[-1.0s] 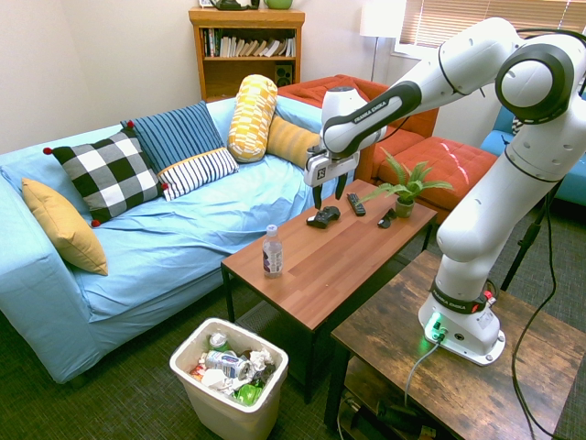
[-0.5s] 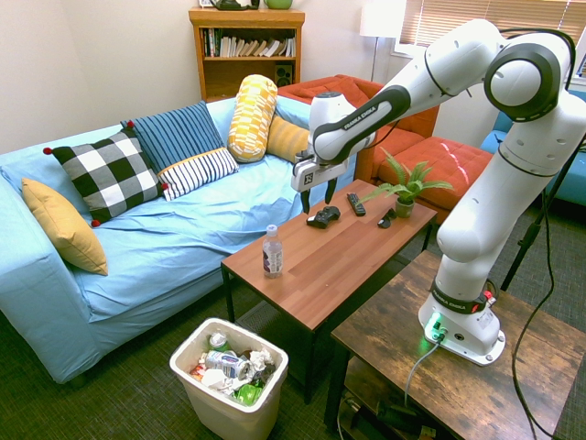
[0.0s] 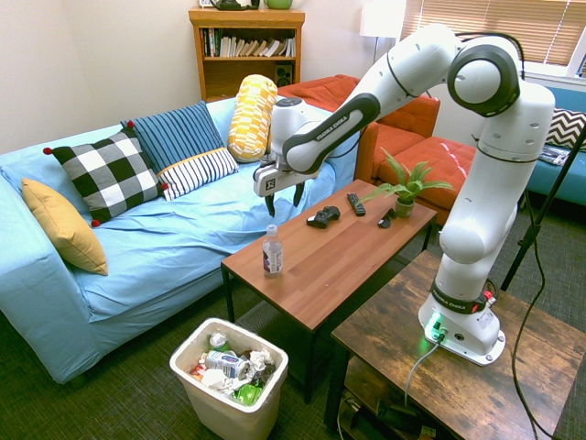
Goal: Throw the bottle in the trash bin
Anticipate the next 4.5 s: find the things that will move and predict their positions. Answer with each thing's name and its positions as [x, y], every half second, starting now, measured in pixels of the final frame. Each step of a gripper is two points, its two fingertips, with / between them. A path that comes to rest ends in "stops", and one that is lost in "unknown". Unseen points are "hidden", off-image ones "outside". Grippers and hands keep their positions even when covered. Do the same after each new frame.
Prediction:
clear plastic water bottle: [272, 252] [272, 252] [272, 252] [272, 252] [273, 252] [262, 261] [245, 276] [231, 297] [222, 308] [216, 315]
robot gripper: [272, 216]/[296, 206] [262, 230]/[285, 219] [261, 238]/[283, 227] [264, 239]/[282, 230] [266, 239]/[280, 232] [256, 248]/[268, 241] [238, 263]/[250, 256] [222, 287]/[234, 277] [216, 295]/[230, 284] [213, 295]/[231, 282]

